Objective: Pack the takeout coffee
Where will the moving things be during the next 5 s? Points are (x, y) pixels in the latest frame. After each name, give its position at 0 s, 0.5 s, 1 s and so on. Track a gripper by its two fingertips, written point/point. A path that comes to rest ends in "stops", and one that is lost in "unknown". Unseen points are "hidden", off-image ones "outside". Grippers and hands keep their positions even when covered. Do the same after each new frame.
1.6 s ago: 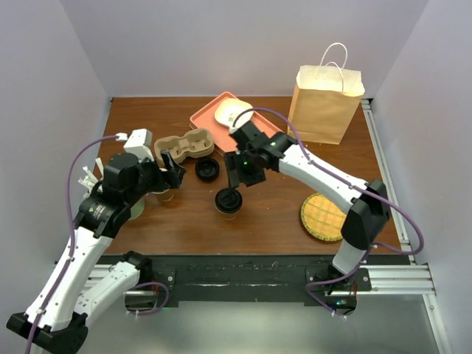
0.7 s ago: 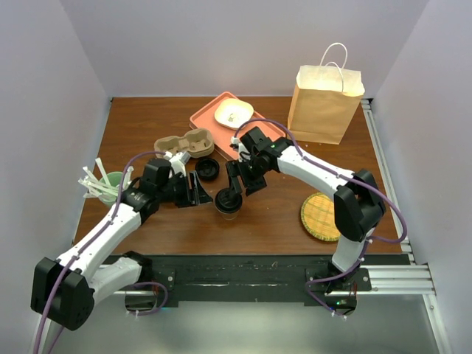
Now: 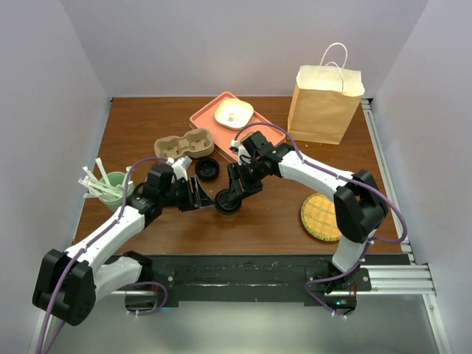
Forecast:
robot's left gripper: (206, 204)/(214, 203) (208, 205)/(214, 204) (209, 206)/(213, 205) (208, 205)/(213, 204) (205, 186)/(215, 185) (210, 196)/(220, 196) (215, 198)/(225, 199) (218, 198)/(226, 199) stops
robot's right gripper: (230, 201)/(240, 198) (229, 201)/(239, 199) (231, 201)/(239, 200) (231, 201)/(239, 200) (231, 200)/(239, 198) (231, 202)/(243, 199) (231, 200)/(244, 197) (242, 214)/(252, 213) (240, 213)/(246, 213) (243, 214)/(245, 214) (245, 211)/(249, 211)

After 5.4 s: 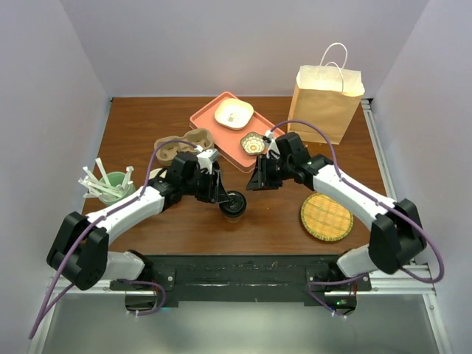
coffee cup with black lid: (233, 206) (233, 206) (233, 206) (233, 206) (233, 207) (233, 207) (233, 207) (233, 207) (234, 207) (237, 206) (270, 189)
robot's left gripper: (220, 197)/(228, 199) (221, 197)/(229, 199) (221, 197)/(229, 199) (220, 197)/(229, 199) (215, 177)/(234, 180) (199, 156)/(223, 161) (197, 157)/(220, 162) (173, 148)/(201, 152) (157, 154)/(186, 156) stops
robot's right gripper: (247, 188)/(253, 189) (244, 193)/(249, 194) (243, 196)/(247, 196) (243, 194)/(247, 194) (246, 179)/(258, 178) (269, 175)/(294, 172) (279, 181)/(304, 178) (229, 210)/(252, 200) (220, 206)/(242, 196) (225, 207)/(245, 197) (256, 187)/(275, 182)

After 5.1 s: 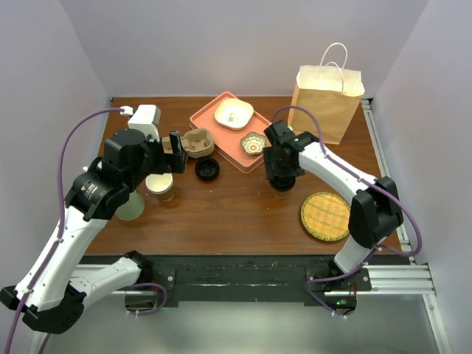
coffee cup with black lid: (282, 183) (293, 184) stops
brown paper bag: (324, 103) (324, 103) (324, 103) (324, 103) (324, 103) (324, 103) (323, 104) (316, 101) (299, 93) (261, 143) (246, 185)
robot's left gripper: (156, 150)/(186, 153) (155, 149)/(185, 151) (156, 149)/(186, 151) (166, 151)/(195, 153) (166, 156)/(195, 158) (166, 158)/(194, 159) (165, 157)/(193, 159) (165, 157)/(192, 159) (162, 155)/(190, 156) (158, 146)/(187, 147) (161, 153)/(189, 153)
robot's right gripper: (272, 179)/(292, 176) (284, 178)/(304, 177) (283, 173)/(308, 173) (289, 123)/(314, 128) (347, 81)/(364, 98) (352, 84)/(365, 102) (354, 95)/(356, 99) (353, 93)/(353, 93) (351, 75)/(351, 75) (290, 127)/(290, 127) (280, 151)/(284, 157)

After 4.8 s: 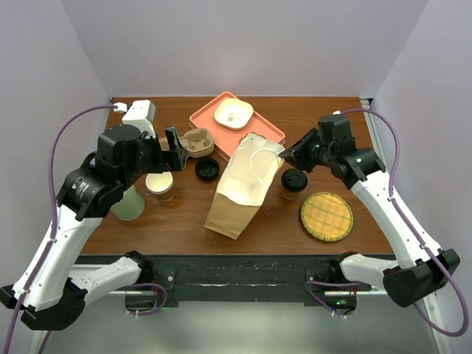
robot's left gripper: (158, 151)/(187, 152) (180, 166)/(204, 169) (199, 170)/(218, 174) (217, 177)/(230, 181) (220, 171)/(220, 171) (220, 166)/(220, 166) (224, 165)/(224, 165) (224, 161)/(224, 161) (210, 140)/(220, 156) (181, 116)/(204, 123) (159, 130)/(180, 128)
robot's right gripper: (281, 154)/(283, 156) (276, 134)/(284, 143) (260, 125)/(270, 123) (264, 132)/(275, 129) (268, 131)/(281, 128) (276, 142)/(289, 139) (278, 151)/(290, 149) (283, 147)/(296, 144) (283, 153)/(296, 151) (276, 145)/(289, 143) (271, 142)/(275, 141)

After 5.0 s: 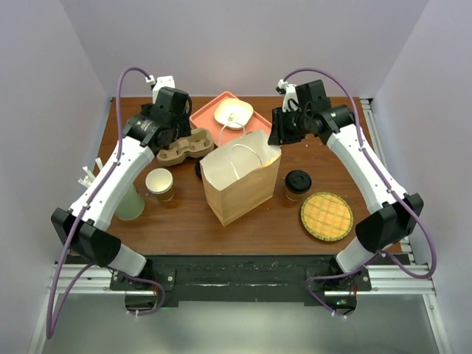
brown paper bag: (240, 177) (248, 178) (248, 181) stops
robot's left gripper: (159, 130)/(180, 128) (162, 132)/(179, 130) (171, 139)/(186, 137) (175, 144)/(189, 142) (177, 147)/(191, 145) (176, 146)/(188, 144) stops
robot's right gripper: (270, 142)/(276, 141) (280, 154)/(280, 154) (276, 157)/(285, 159) (282, 142)/(300, 144) (289, 145)/(309, 146) (289, 146)/(309, 148) (289, 149)/(308, 151) stops

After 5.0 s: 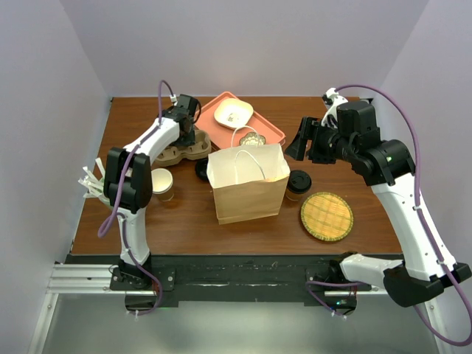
brown paper bag: (249, 183) (249, 183) (249, 183) (249, 183) (249, 183) (249, 183) (249, 183) (249, 183) (250, 186) (254, 188) (258, 191)
cardboard cup carrier: (182, 145) (182, 143) (181, 139) (182, 123) (194, 114) (215, 120) (224, 129) (227, 139) (227, 143) (237, 148) (246, 151)
robot's left gripper: (176, 145)/(186, 144) (176, 145)/(185, 145) (175, 137)/(183, 137) (176, 123)/(185, 121) (184, 113)/(192, 110) (211, 126)/(219, 121) (214, 134)/(221, 128) (218, 142)/(224, 137) (219, 146)/(225, 141) (226, 149)/(232, 144) (242, 152)/(250, 148)
robot's right gripper: (287, 151)/(306, 152) (286, 151)/(306, 153) (286, 151)/(305, 153) (288, 151)/(308, 152) (278, 154)/(295, 152) (257, 152)/(268, 143) (247, 168)/(254, 156) (252, 163)/(252, 162) (255, 175)/(255, 175) (255, 181)/(255, 181) (254, 183)/(254, 183)

